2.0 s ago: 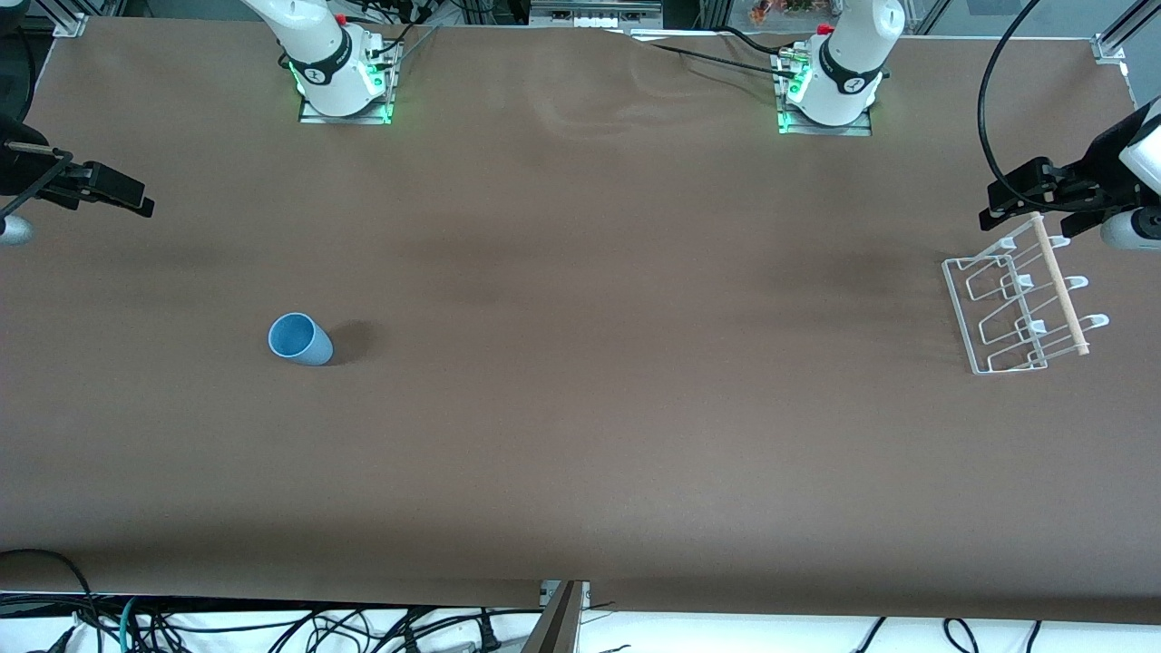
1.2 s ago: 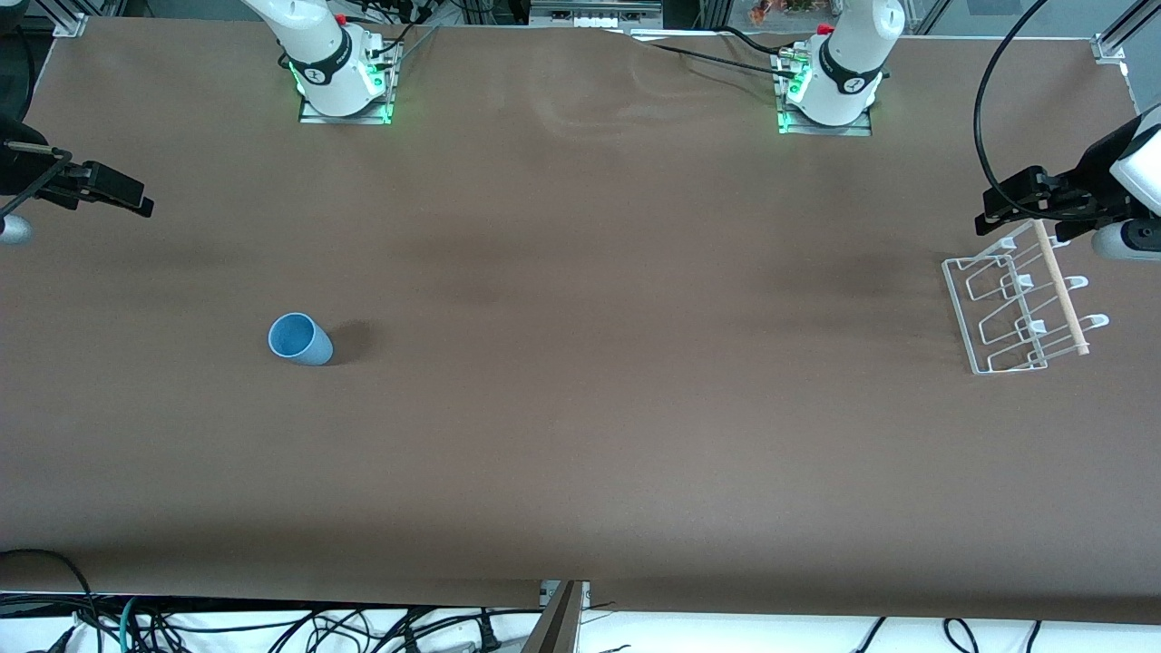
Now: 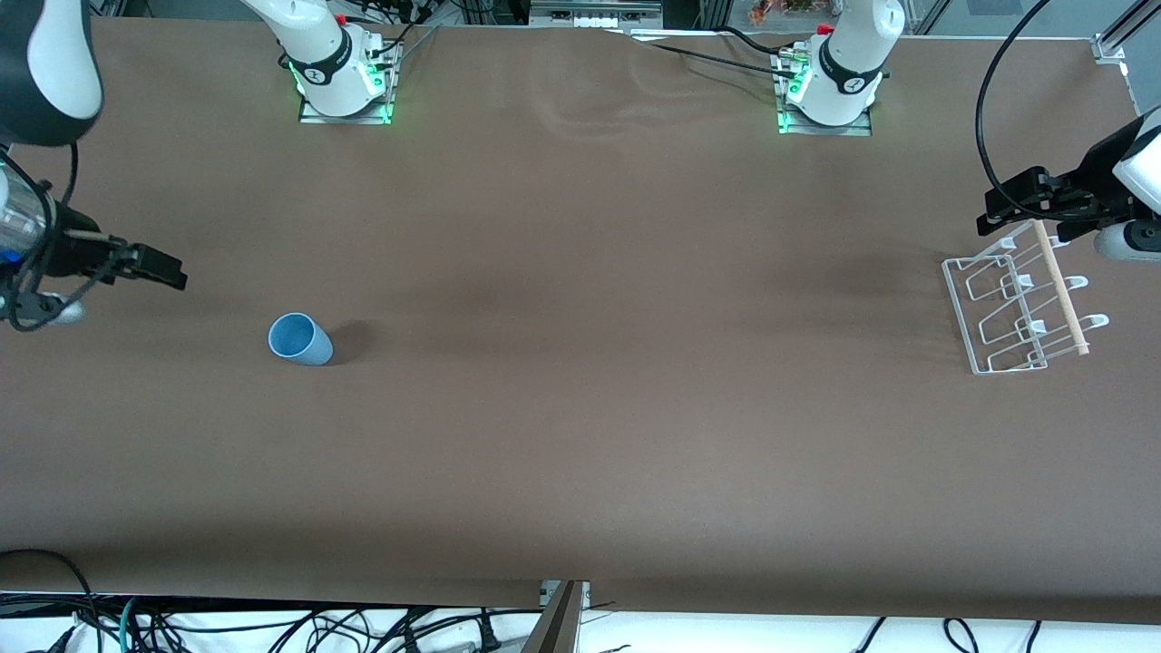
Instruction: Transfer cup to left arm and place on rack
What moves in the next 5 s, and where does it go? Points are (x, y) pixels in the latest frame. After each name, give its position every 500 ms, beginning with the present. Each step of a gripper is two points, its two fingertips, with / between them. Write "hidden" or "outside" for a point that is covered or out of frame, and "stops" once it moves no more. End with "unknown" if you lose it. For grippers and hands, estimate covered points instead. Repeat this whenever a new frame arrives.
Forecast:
blue cup: (301, 339) (301, 339) (301, 339) (313, 337) (342, 332) (372, 326) (433, 320) (548, 310) (637, 292) (672, 273) (707, 255)
robot's left gripper: (982, 228)/(1057, 233) (982, 228)/(1056, 233) (982, 228)/(1056, 233) (980, 230)/(1054, 235) (974, 239)/(1048, 244) (981, 228)/(1056, 233) (927, 204)/(994, 237) (858, 205)/(894, 274) (787, 241)/(794, 308) (760, 253)/(766, 318) (741, 247)/(743, 310)
robot's right gripper: (116, 277)/(181, 283) (171, 321)/(229, 325) (225, 332)/(276, 335) (246, 327)/(287, 330) (265, 335)/(268, 336) (280, 330)/(283, 330) (401, 314)/(404, 315) (521, 313)/(523, 313) (604, 293)/(606, 292) (654, 271)/(656, 271) (684, 256)/(686, 255)

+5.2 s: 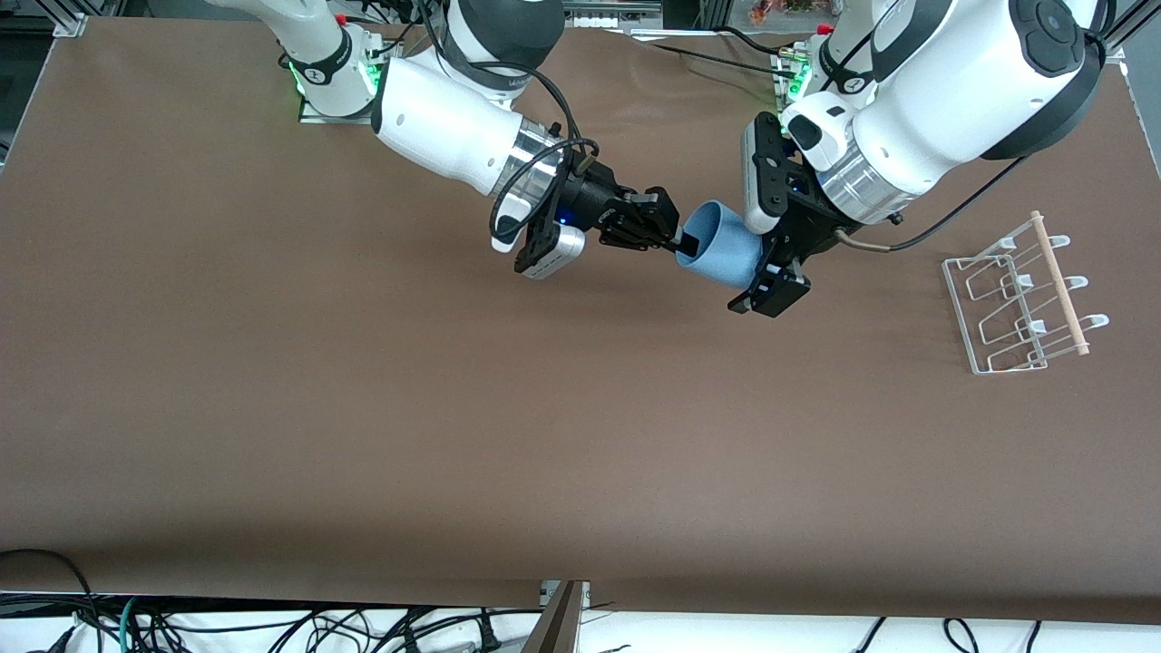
blue cup: (722, 247) (726, 249) (729, 251) (801, 265) (930, 286) (1043, 280) (1063, 255) (1082, 232) (1063, 223) (1048, 228) (1034, 233)
robot's left gripper: (732, 246)/(733, 309) (724, 250)/(732, 304) (723, 252)/(731, 302) (787, 265)/(796, 316) (936, 275)/(949, 326) (1082, 255)/(1093, 306) (1146, 224)/(1155, 273) (1100, 215)/(1107, 259) (1082, 210)/(1089, 250) (1068, 215)/(1075, 253) (1057, 219)/(1064, 255)
robot's right gripper: (693, 250)/(695, 249) (690, 254)/(692, 253) (690, 254)/(693, 253) (682, 241)/(715, 222) (628, 250)/(671, 224) (501, 267)/(551, 247) (347, 294)/(409, 285) (218, 302)/(286, 303) (119, 295)/(190, 305) (76, 268)/(146, 279) (89, 218)/(160, 225)

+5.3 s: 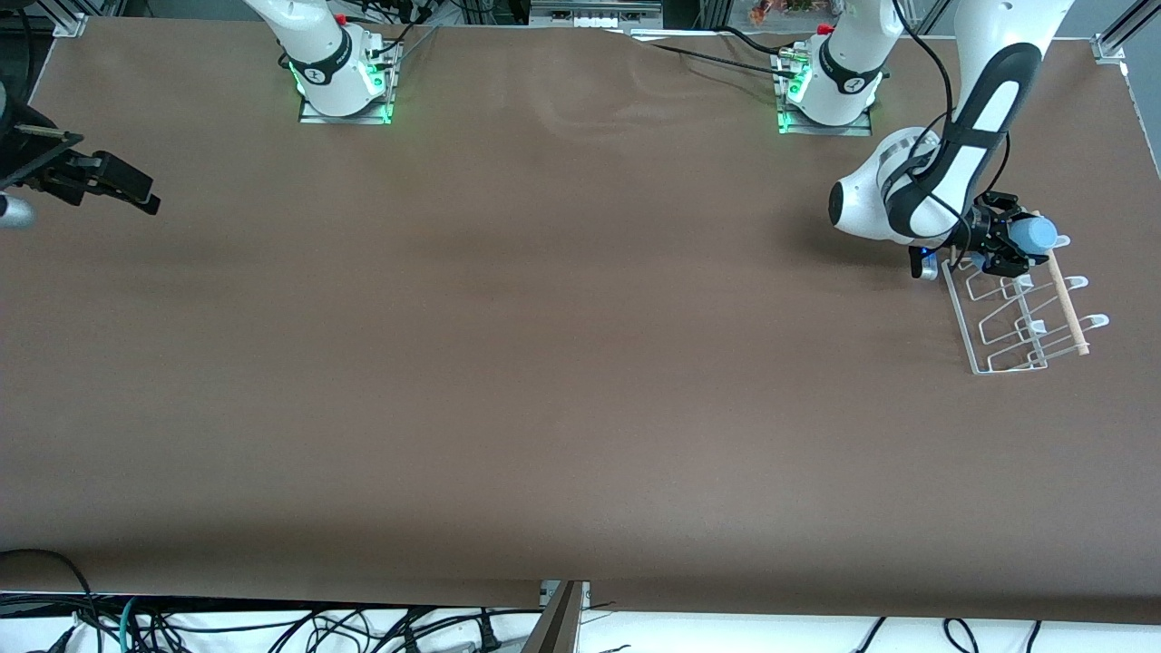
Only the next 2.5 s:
blue cup: (1025, 236) (987, 259) hidden hidden hidden (981, 263)
robot's left gripper: (1045, 224)/(1051, 259) (1039, 229)/(1051, 273) (1007, 240)/(1063, 270) (993, 258)/(1072, 278) (1000, 256)/(1077, 263) (962, 250)/(1030, 245)

